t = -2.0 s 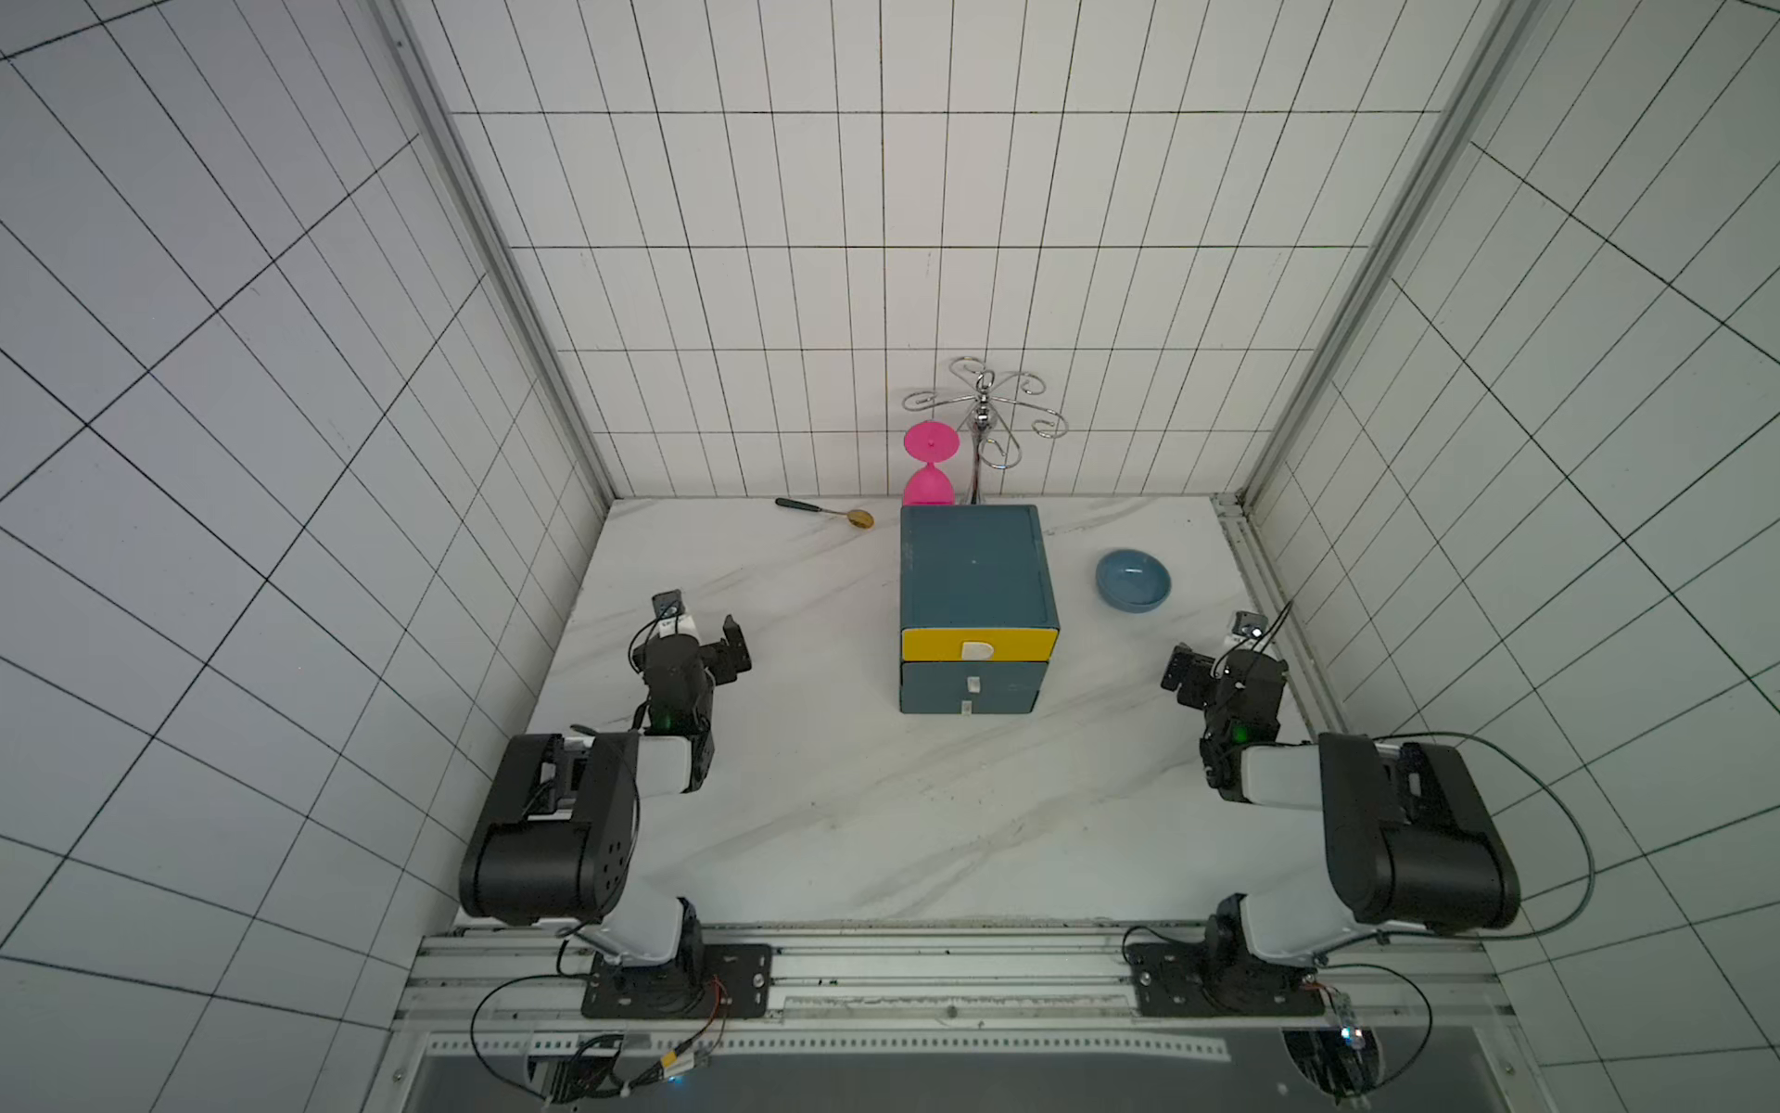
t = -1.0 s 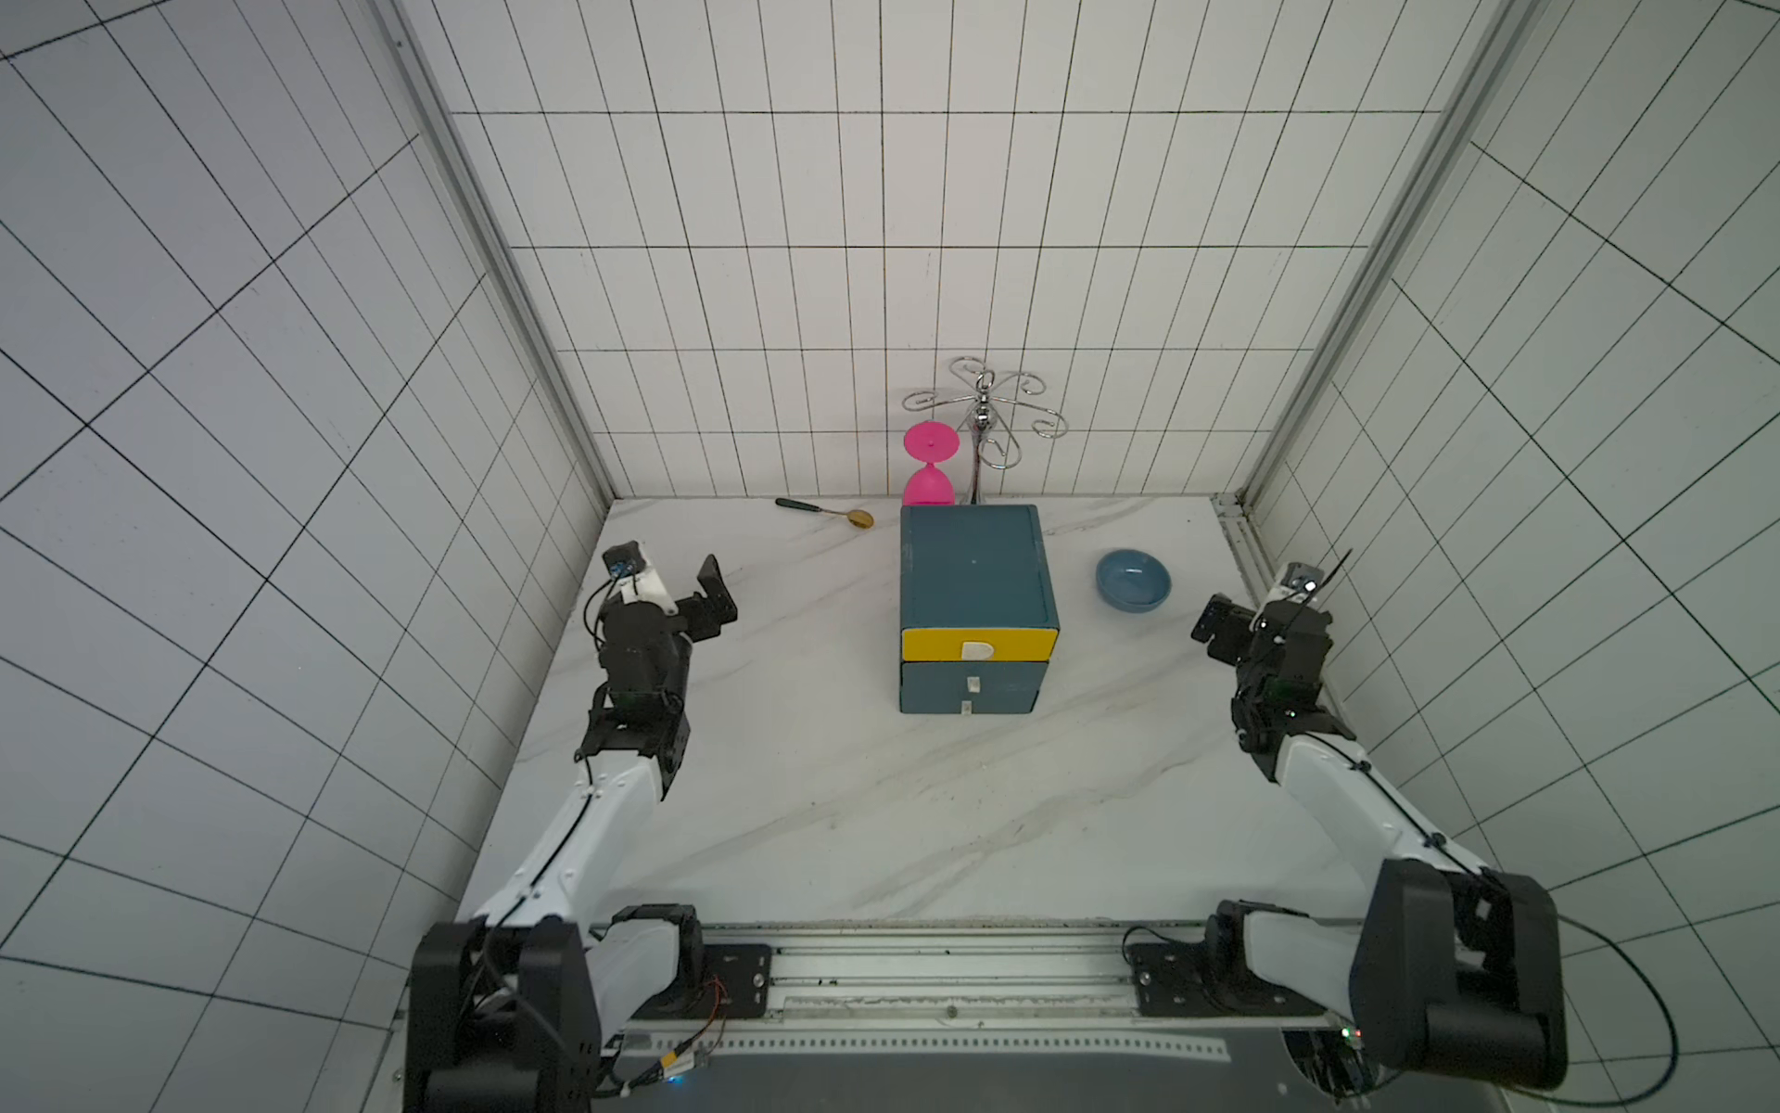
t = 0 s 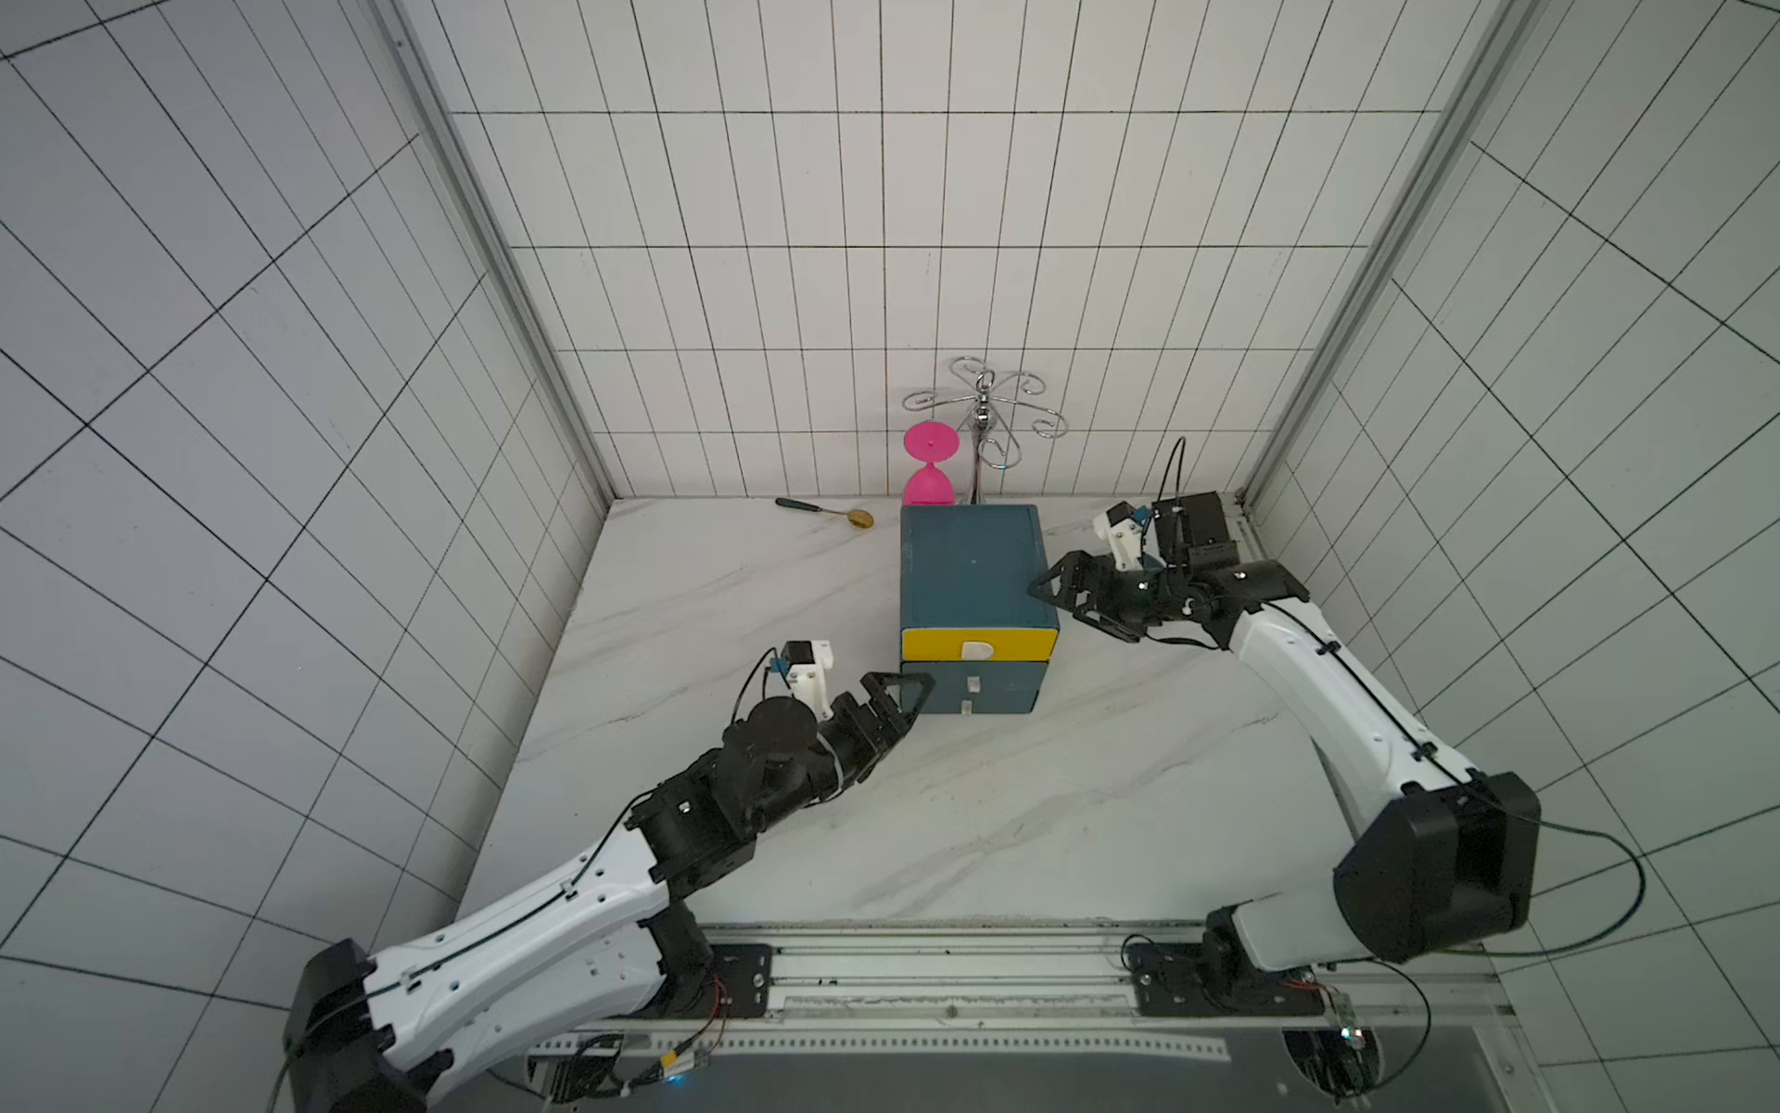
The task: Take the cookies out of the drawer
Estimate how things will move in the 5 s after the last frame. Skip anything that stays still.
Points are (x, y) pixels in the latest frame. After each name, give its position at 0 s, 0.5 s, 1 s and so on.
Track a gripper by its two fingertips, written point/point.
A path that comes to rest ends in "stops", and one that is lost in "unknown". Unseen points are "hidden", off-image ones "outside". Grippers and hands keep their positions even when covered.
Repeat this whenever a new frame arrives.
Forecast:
yellow drawer: (976, 604) (965, 607) (962, 607) (962, 607) (962, 607) (962, 607) (962, 614) (960, 643) stops
robot's left gripper: (898, 717)/(930, 679) (935, 705)/(959, 671) (938, 682)/(960, 650) (942, 660)/(961, 634) (948, 653)/(960, 636) (949, 652)/(959, 637) (948, 664)/(958, 650) (935, 710)/(944, 698) (923, 728)/(938, 709) (920, 732)/(950, 695) (917, 718)/(945, 678)
robot's right gripper: (1029, 589)/(1072, 612) (1001, 607)/(1035, 626) (1001, 612)/(1033, 631) (1005, 614)/(1034, 629) stops

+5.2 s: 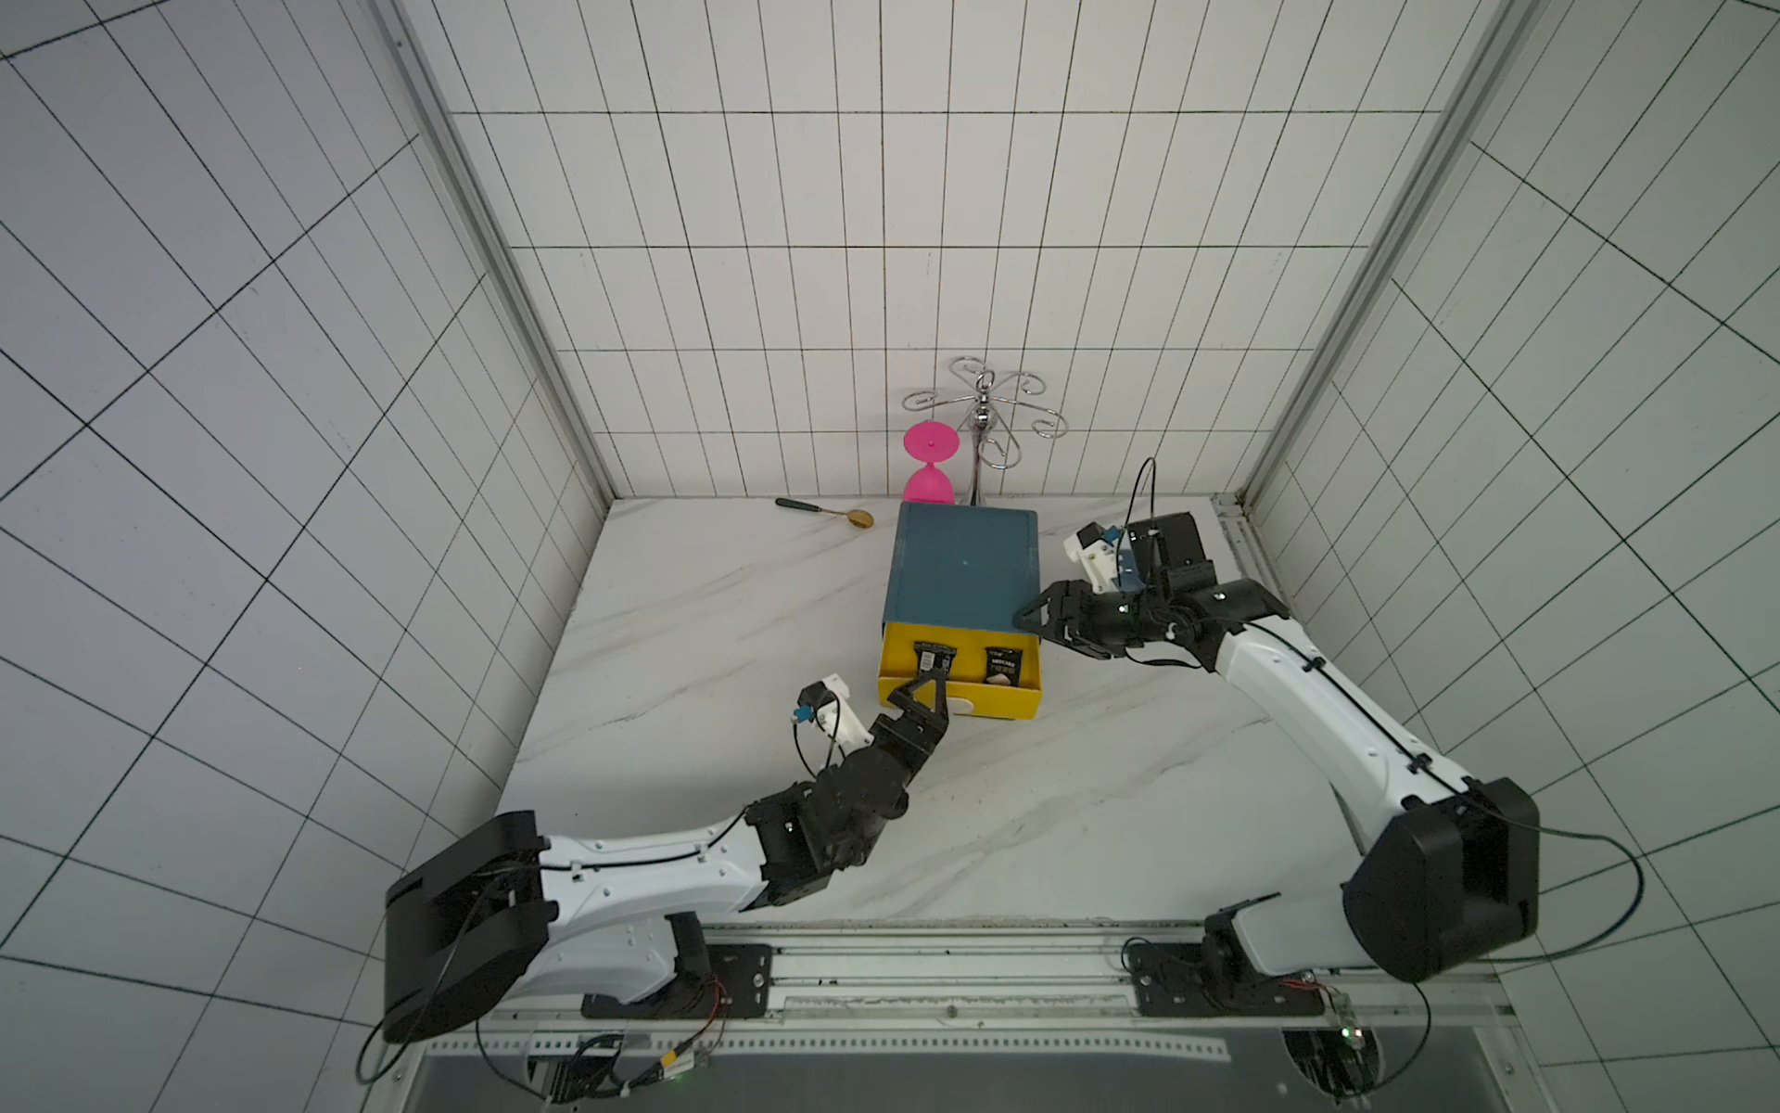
yellow drawer: (960, 646) (960, 648) (958, 666) (954, 696) stops
black cookie packet with white label: (932, 665) (932, 666) (930, 679) (926, 707) (926, 712) hidden hidden (926, 712) stops
black cookie packet with cookie picture: (1001, 668) (1001, 670) (998, 689) (996, 718) stops
robot's left gripper: (912, 714)/(939, 673) (919, 698)/(935, 664) (915, 724)/(925, 691) (912, 748)/(922, 714) (883, 762)/(902, 715) (806, 689)/(865, 654) (858, 719)/(944, 725) (900, 684)/(970, 699) (894, 689)/(955, 705) (896, 703)/(947, 718) (907, 699)/(943, 708)
robot's right gripper: (1014, 621)/(1040, 633) (1014, 621)/(1040, 633) (1016, 622)/(1042, 634) (1015, 622)/(1042, 634) (1014, 621)/(1047, 637) (1047, 589)/(1087, 611) (1064, 616)/(1109, 639) (1068, 632)/(1113, 653) stops

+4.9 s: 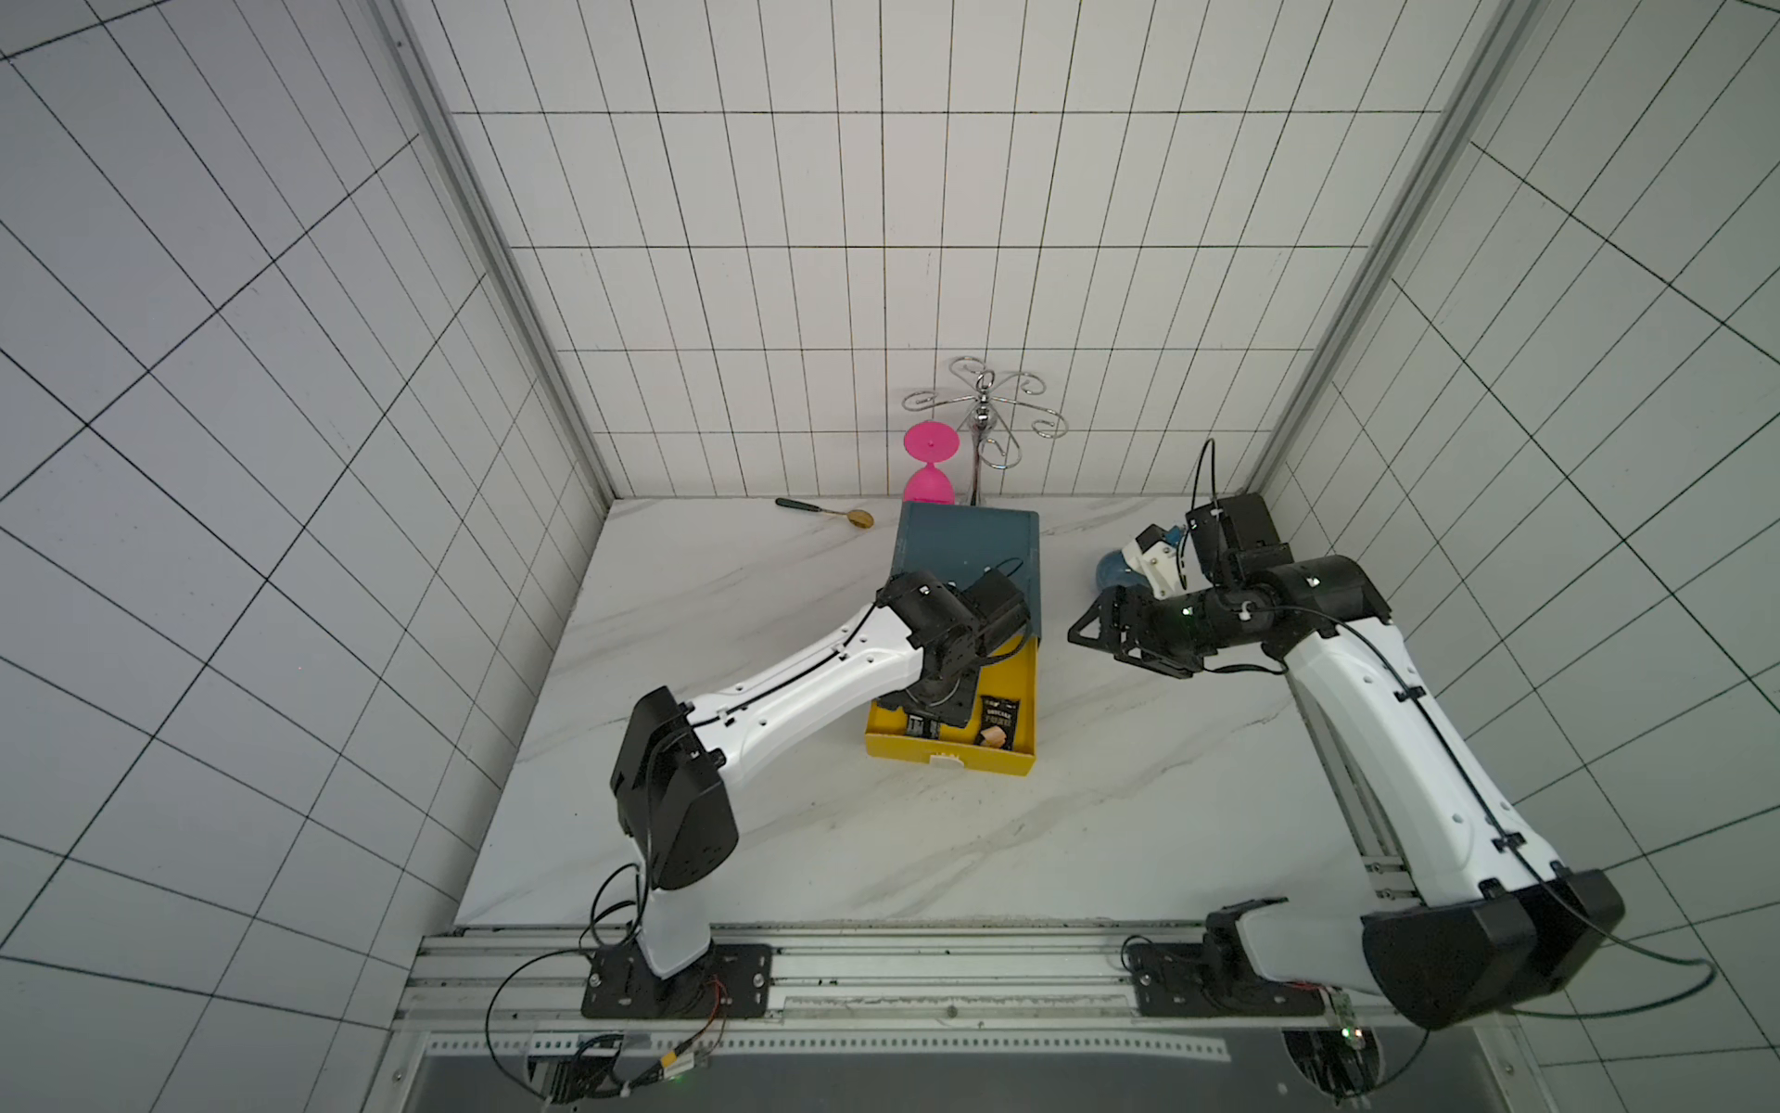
black cookie packet with white label: (923, 712) (918, 712) (921, 671) (759, 609) (717, 659) (726, 671) (726, 671) hidden hidden hidden hidden
robot's left gripper: (902, 700)/(946, 711) (911, 692)/(939, 699) (918, 644)/(947, 649) (757, 582)/(783, 577) (704, 649)/(726, 642) (699, 643)/(751, 620) (765, 635)/(826, 620) (778, 664)/(839, 652) (785, 666)/(846, 654) stops
robot's right gripper: (1069, 636)/(1113, 654) (1069, 636)/(1112, 653) (1070, 636)/(1113, 653) (1071, 637)/(1115, 654) (1075, 641)/(1119, 659) (1036, 664)/(1092, 670) (982, 687)/(1039, 685) (963, 702)/(1019, 700) (967, 715)/(1022, 714) (965, 713)/(1016, 714) (953, 697)/(990, 695)

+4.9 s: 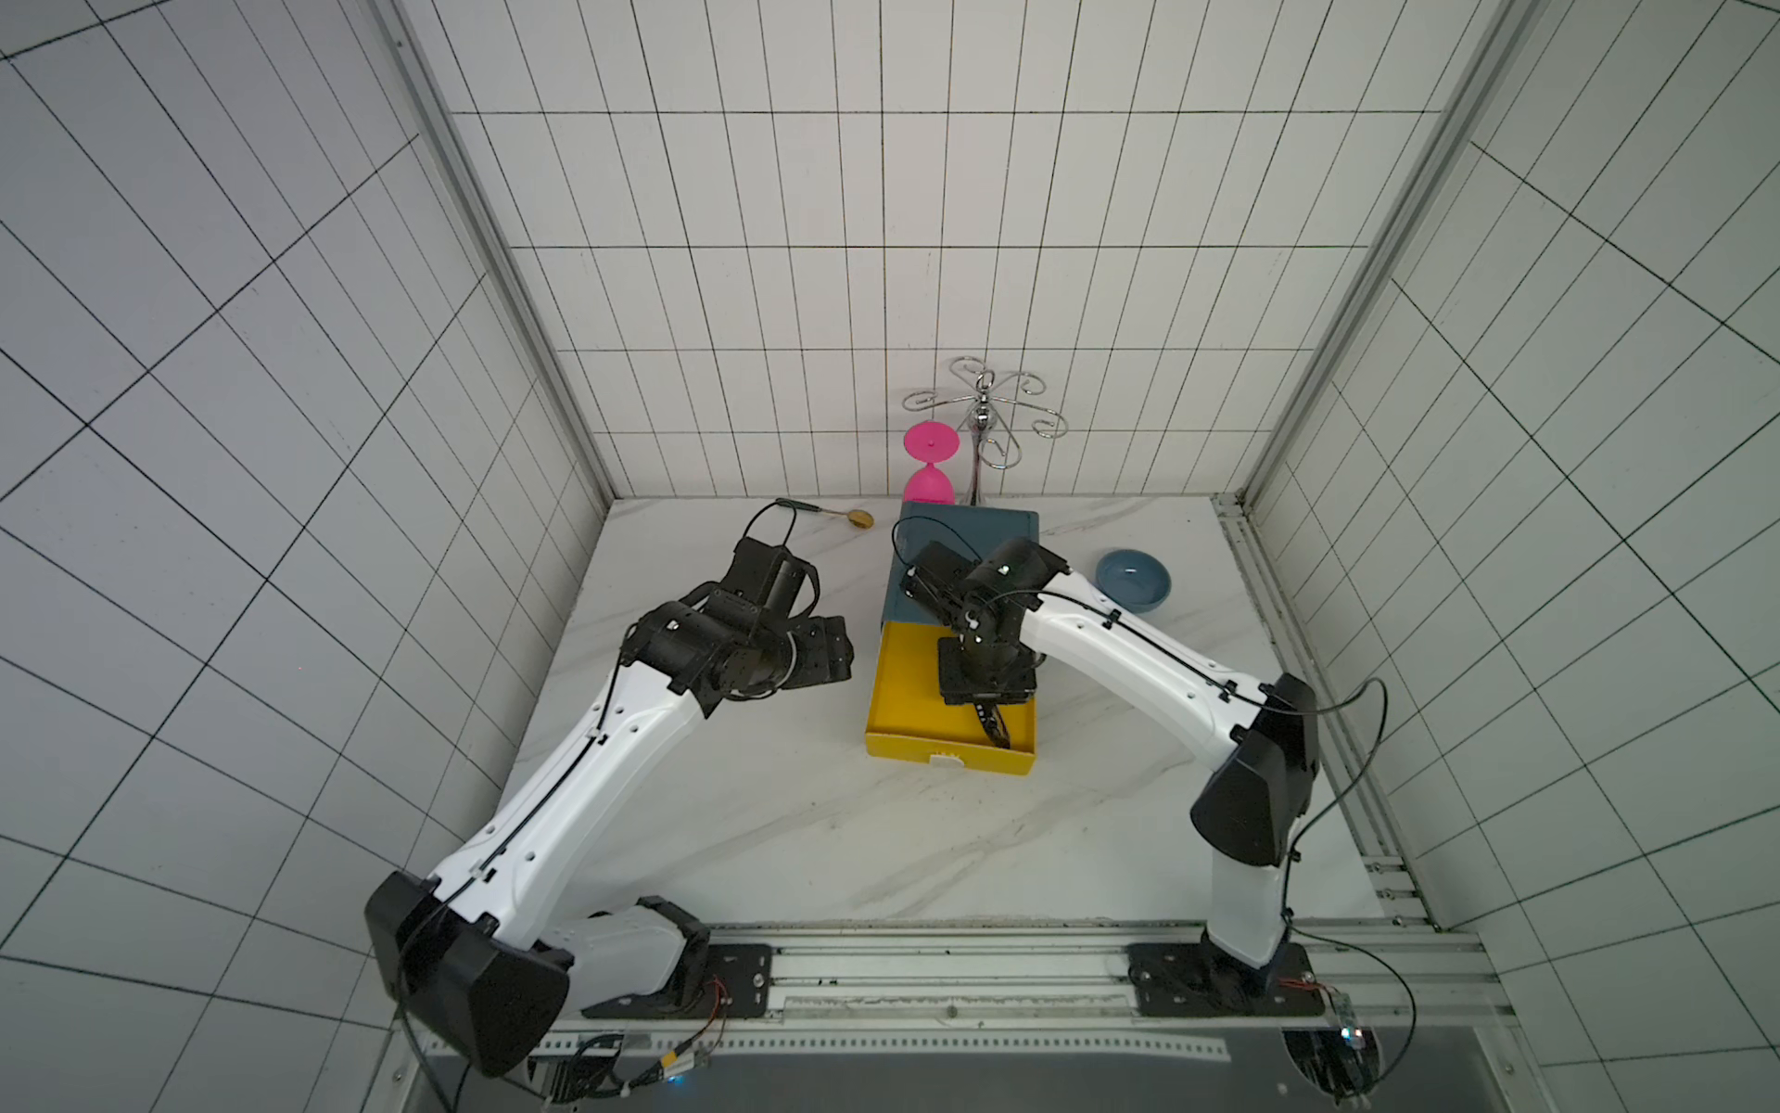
robot's right gripper: (960, 701)/(997, 701) (953, 700)/(996, 696) (954, 708)/(1006, 702) (955, 708)/(997, 703) (959, 705)/(990, 701) (971, 687)/(992, 685) (960, 698)/(1008, 690) (960, 730)/(1008, 715) (956, 738)/(1002, 723) (967, 728)/(993, 719) (973, 711)/(995, 703)

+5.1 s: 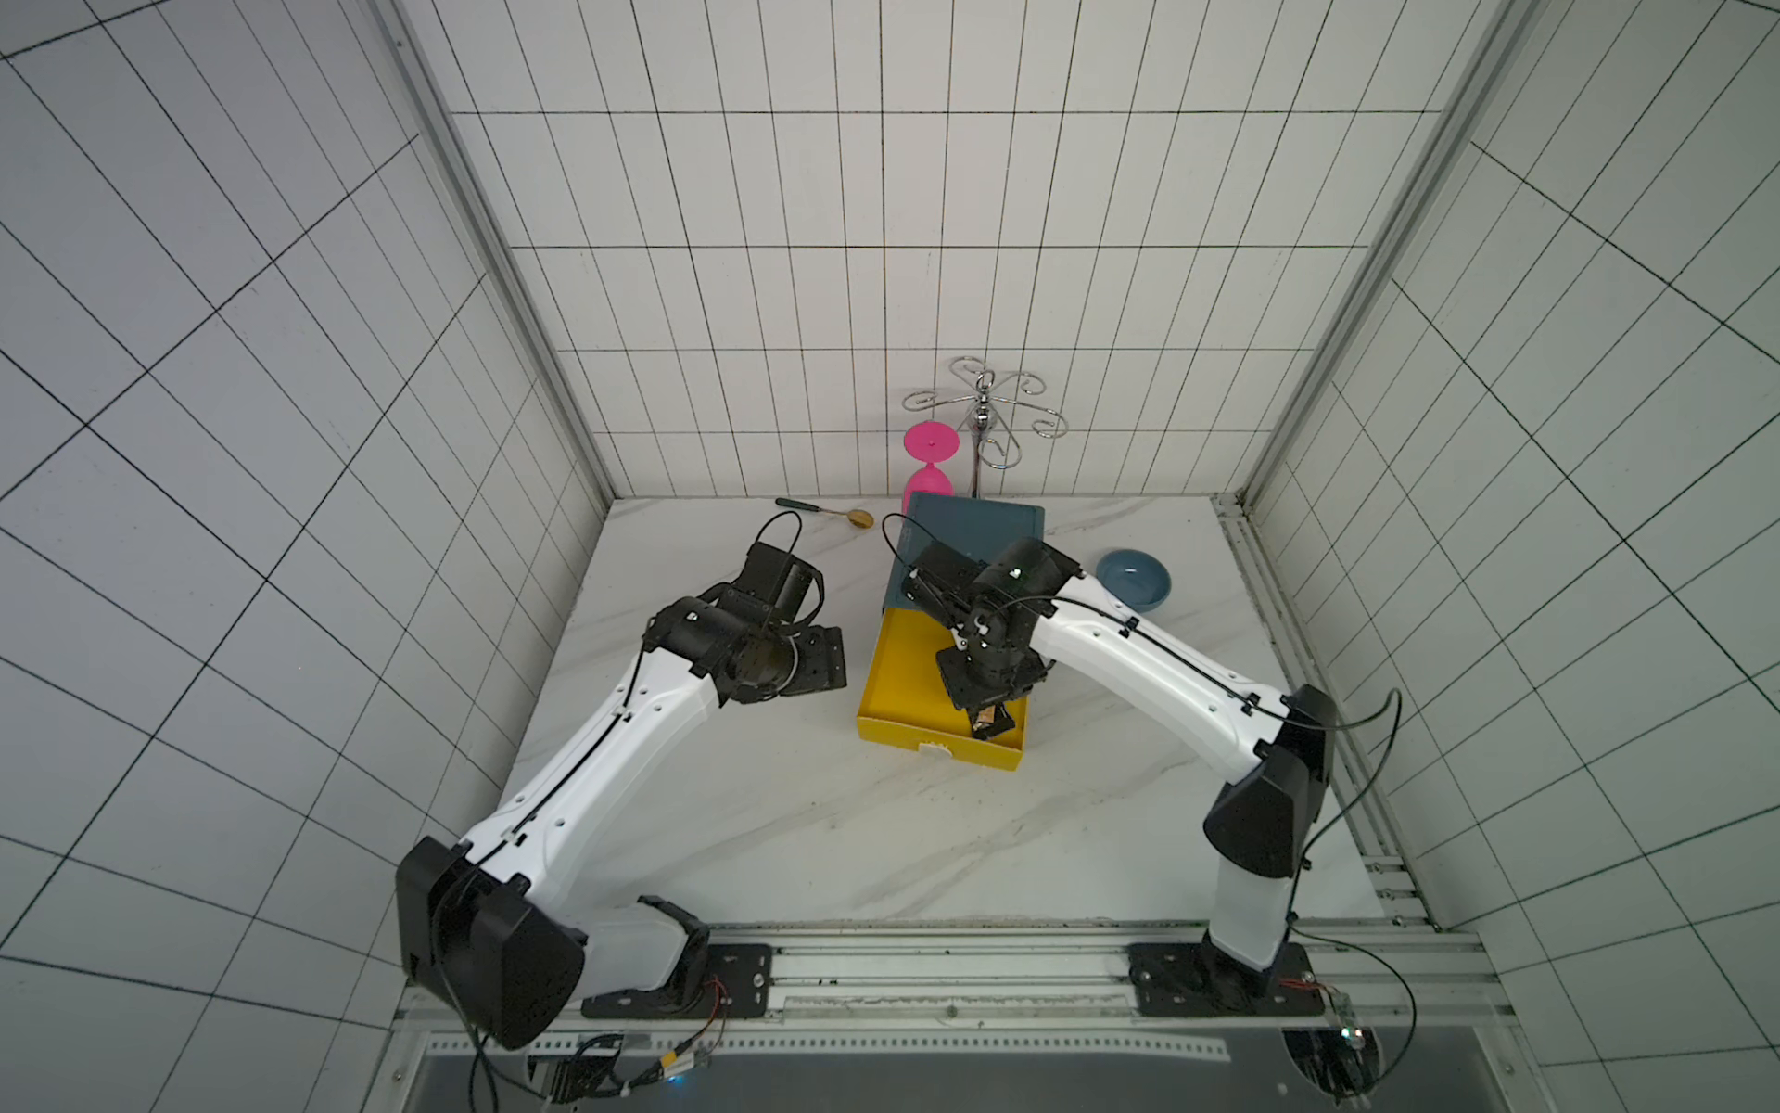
black cookie packet with cookie picture: (985, 712) (982, 710) (982, 710) (982, 710) (982, 710) (985, 710) (980, 705) (960, 694) (934, 683) stops
robot's right gripper: (972, 700)/(995, 693) (956, 695)/(1003, 679) (949, 709)/(1004, 686) (950, 710)/(1001, 685) (959, 697)/(996, 677) (967, 690)/(994, 677) (965, 679)/(989, 669) (948, 644)/(971, 637) (986, 608)/(1010, 604) (942, 653)/(999, 640) (911, 683)/(975, 673)

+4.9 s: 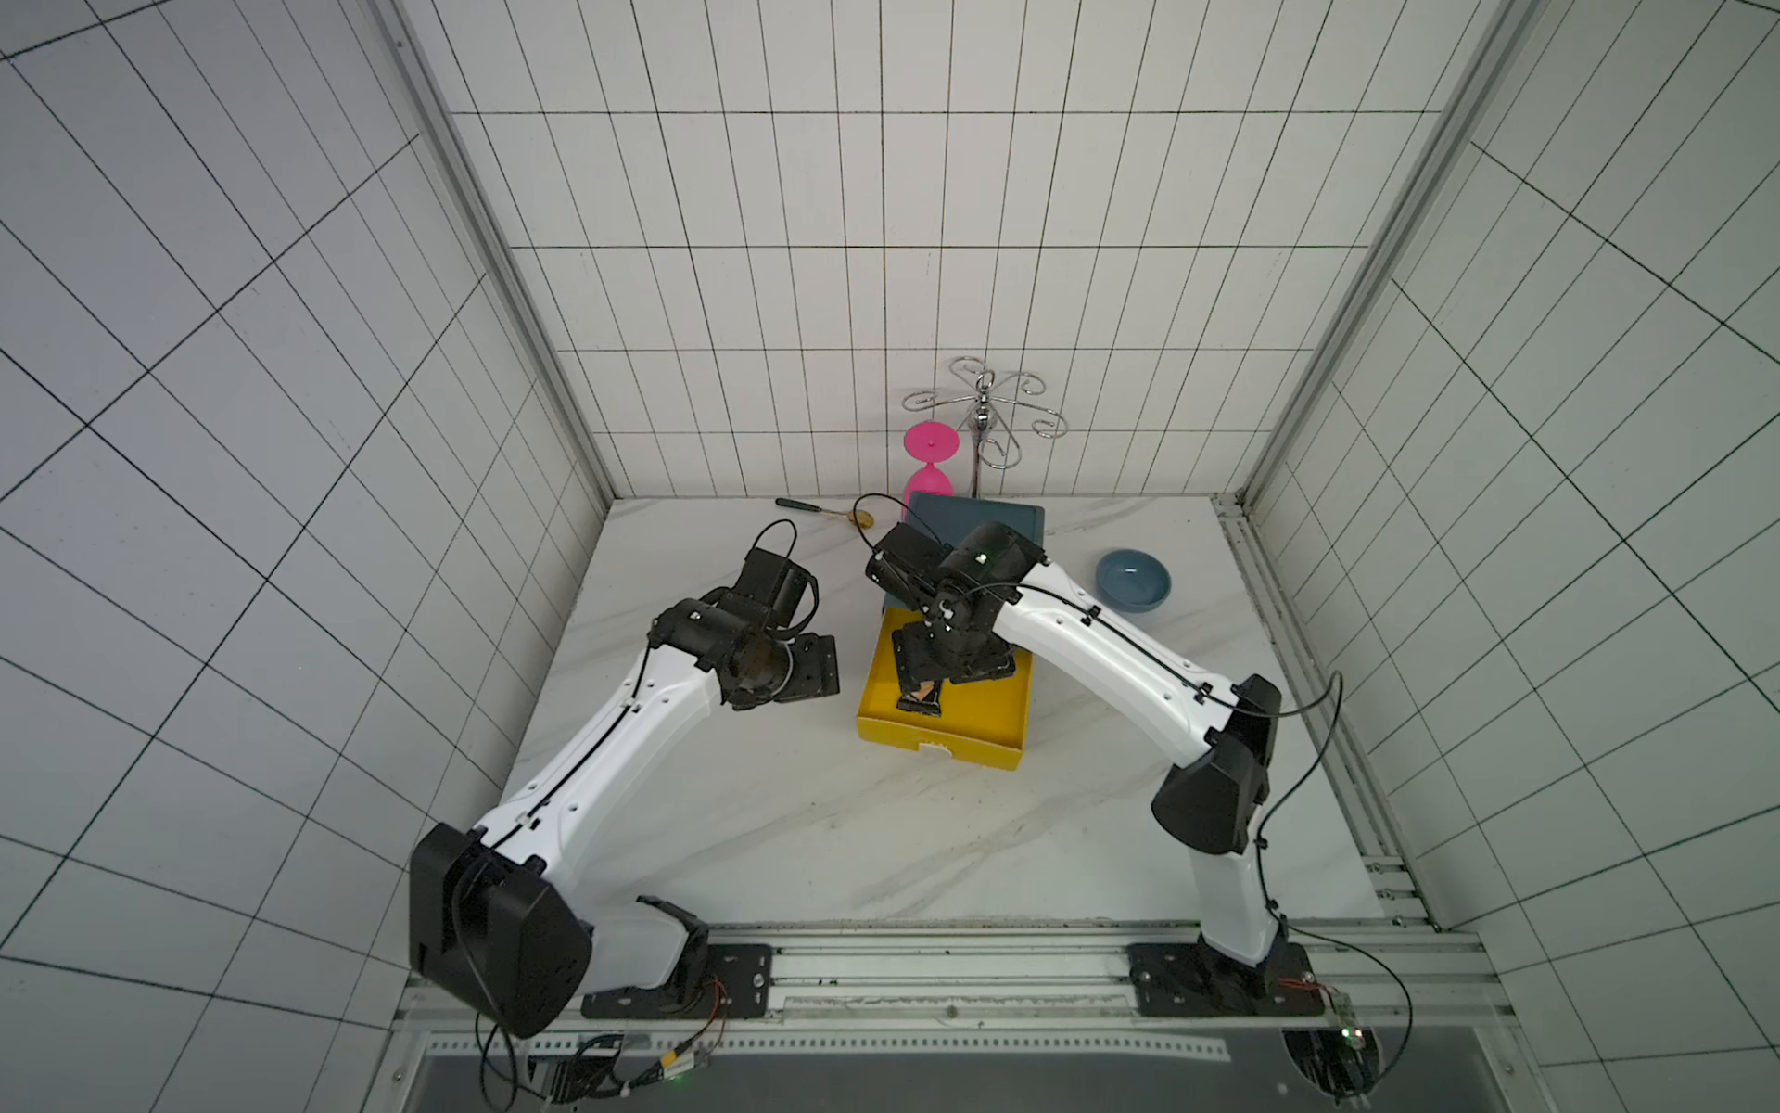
yellow drawer: (946, 687) (946, 687) (946, 687) (946, 687) (946, 687) (946, 687) (946, 687) (946, 687) (949, 674) (960, 632) (965, 600)
black cookie packet with cookie picture: (923, 679) (923, 679) (926, 682) (939, 666) (1109, 605) (1160, 684) stops
robot's left gripper: (775, 688)/(835, 677) (770, 693)/(830, 682) (765, 694)/(824, 682) (762, 694)/(821, 681) (758, 672)/(817, 655) (801, 772)/(842, 750) (884, 796)/(927, 780) (923, 769)/(939, 760) (923, 744)/(938, 736) (930, 676)/(942, 668) (937, 628)/(944, 621)
robot's right gripper: (913, 680)/(977, 670) (902, 672)/(968, 665) (910, 671)/(953, 667) (923, 653)/(954, 650) (1078, 579)/(1112, 586) (1149, 674)/(1179, 686) (1143, 668)/(1184, 684) (1088, 530)/(1088, 531) (997, 581)/(999, 581) stops

